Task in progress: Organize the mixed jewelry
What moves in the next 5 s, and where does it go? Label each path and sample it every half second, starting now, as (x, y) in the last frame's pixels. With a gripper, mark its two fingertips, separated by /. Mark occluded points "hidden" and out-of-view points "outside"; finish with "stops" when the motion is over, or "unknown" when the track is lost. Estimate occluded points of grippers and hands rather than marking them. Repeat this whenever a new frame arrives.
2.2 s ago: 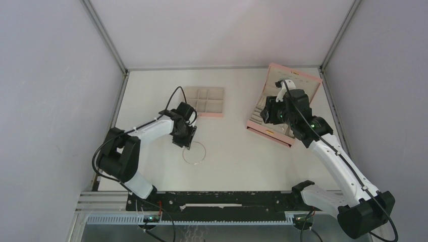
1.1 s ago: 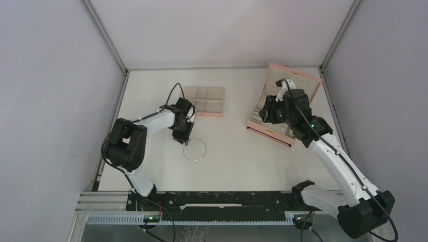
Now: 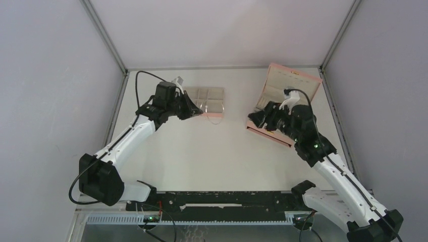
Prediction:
silver hoop necklace: (214, 112) (215, 92) (213, 96) (214, 90) (215, 89) (241, 86) (269, 102) (285, 104) (289, 95) (290, 86) (292, 85)
robot's left gripper: (201, 112)/(201, 112) (205, 101)/(205, 101) (206, 100)/(206, 100) (206, 97)/(206, 97) (206, 97)/(206, 97) (201, 102)/(211, 93) (193, 99)/(205, 92) stops
robot's right gripper: (249, 115)/(258, 115) (227, 121)/(235, 117) (220, 113)/(228, 109) (217, 105)/(222, 103) (218, 102)/(218, 102) (232, 99)/(232, 99) (280, 111)/(280, 111) (290, 112)/(290, 112) (291, 100)/(291, 100) (293, 91)/(293, 91) (293, 92)/(293, 92)

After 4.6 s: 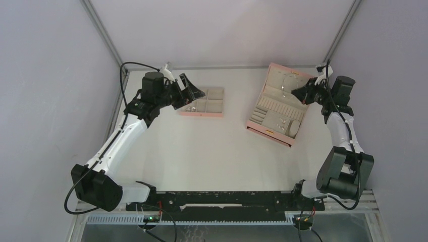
robot's left gripper: (192, 100)/(204, 94) (191, 101)/(203, 94) (191, 101)/(203, 94) (192, 98)/(204, 91) (191, 98)/(203, 91) (191, 98)/(203, 91) (191, 97)/(203, 91) (179, 99)/(195, 93) (174, 100)/(188, 97) (174, 101)/(180, 100) (175, 103)/(181, 102)
robot's right gripper: (293, 91)/(293, 91) (294, 92)/(294, 92) (295, 92)/(295, 92) (297, 90)/(297, 90) (299, 90)/(299, 90) (301, 90)/(304, 91) (297, 89)/(312, 92) (299, 87)/(319, 87) (300, 107)/(322, 108) (300, 110)/(322, 113) (299, 109)/(320, 111)

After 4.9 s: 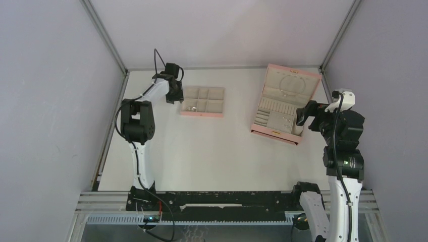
pink compartment drawer tray: (203, 102) (203, 102) (203, 102) (203, 100) (205, 107) (219, 131) (236, 156) (249, 159) (251, 159) (254, 157) (249, 158)
robot's left gripper: (175, 103)/(181, 102) (179, 105)/(184, 104) (181, 106)/(183, 105) (183, 108)/(183, 108) (183, 112)/(183, 112) (192, 133)/(192, 133) (211, 152)/(211, 152) (224, 153)/(224, 153) stops
robot's right gripper: (299, 109)/(320, 111) (296, 109)/(317, 112) (296, 109)/(316, 112) (296, 109)/(316, 112) (294, 114)/(313, 117) (296, 114)/(316, 117) (319, 107)/(330, 117) (315, 113)/(322, 120) (304, 112)/(310, 116) (306, 114)/(308, 115) (304, 117)/(304, 117)

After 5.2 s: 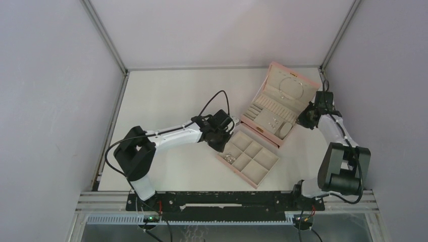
pink compartment drawer tray: (247, 158) (240, 152) (241, 149) (242, 149) (243, 148) (243, 147) (244, 146) (244, 145) (244, 144) (245, 145) (246, 148)
robot's left gripper: (222, 150)/(222, 150) (215, 142)/(215, 142) (217, 141)/(217, 141) (219, 140)/(219, 140) (220, 140)/(220, 140) (221, 139)/(221, 139) (221, 138)/(221, 138) (221, 136)/(221, 136) (224, 134)/(224, 134) (223, 135)/(223, 135) (223, 138)/(223, 138)

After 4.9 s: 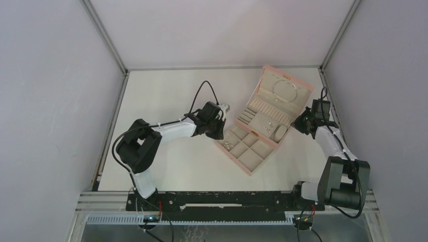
pink compartment drawer tray: (245, 148) (246, 150) (246, 152) (246, 154) (246, 153) (245, 152) (245, 149) (248, 144) (251, 139) stops
robot's left gripper: (223, 137)/(223, 137) (223, 141)/(223, 141) (222, 146)/(222, 146) (221, 147)/(221, 147) (221, 147)/(221, 147) (220, 147)/(220, 147) (221, 145)/(221, 145) (225, 137)/(225, 137) (224, 124)/(233, 127) (216, 147)/(222, 151) (225, 151)/(231, 155)
robot's right gripper: (292, 125)/(292, 125) (291, 124)/(291, 124) (291, 124)/(291, 124) (291, 124)/(291, 124) (291, 124)/(291, 124) (290, 124)/(290, 124) (290, 124)/(290, 124) (289, 124)/(289, 124) (288, 124)/(288, 124) (287, 128)/(289, 129) (304, 123)/(308, 127)

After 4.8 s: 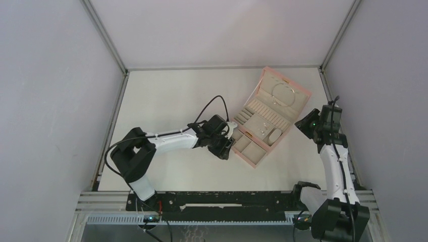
pink jewelry box: (270, 109) (270, 109) (270, 109) (270, 109) (271, 109) (273, 108) (274, 107) (274, 107) (274, 107) (274, 107) (268, 119)
pink compartment drawer tray: (252, 139) (256, 134) (257, 132) (258, 131) (262, 127) (264, 125) stops
robot's left gripper: (222, 154)/(228, 158) (233, 140)/(239, 144) (230, 135)/(236, 139) (228, 142)/(233, 145) (239, 131)/(246, 135) (239, 132)/(245, 135) (239, 134)/(243, 137) (241, 129)/(247, 131) (223, 124)/(230, 128) (208, 118)/(216, 121) (202, 117)/(210, 119)
robot's right gripper: (297, 124)/(301, 127) (305, 124)/(309, 128) (308, 126)/(310, 130) (308, 126)/(310, 130) (308, 125)/(310, 130) (307, 125)/(309, 129) (307, 124)/(308, 129) (307, 125)/(308, 128) (323, 88)/(325, 92) (298, 70)/(301, 74) (269, 94)/(272, 97)

